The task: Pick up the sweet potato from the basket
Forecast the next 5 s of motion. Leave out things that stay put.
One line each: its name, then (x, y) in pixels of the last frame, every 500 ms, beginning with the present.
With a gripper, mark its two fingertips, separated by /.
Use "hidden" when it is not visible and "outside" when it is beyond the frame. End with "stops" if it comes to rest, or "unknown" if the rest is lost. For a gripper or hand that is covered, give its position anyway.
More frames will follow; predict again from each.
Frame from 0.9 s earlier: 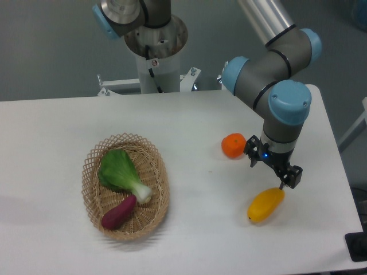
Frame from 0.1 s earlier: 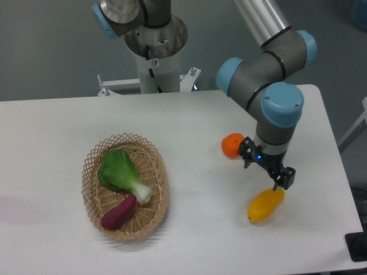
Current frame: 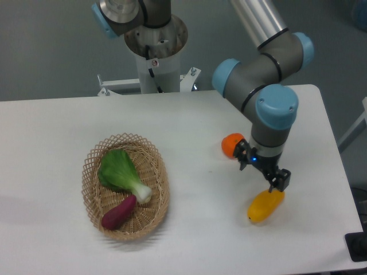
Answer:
purple sweet potato: (119, 213) (119, 213) (119, 213) (119, 213) (119, 213) (119, 212) (117, 210) (126, 208) (160, 205) (202, 197) (228, 188)
gripper: (271, 189)/(245, 169) (242, 204)/(213, 185) (190, 219)/(163, 198) (145, 221)/(119, 202) (131, 222)/(107, 202) (124, 219)/(108, 206) (116, 214)/(112, 210) (119, 212)/(116, 210) (163, 209)/(160, 207) (205, 201)/(202, 200) (238, 188)/(234, 187)

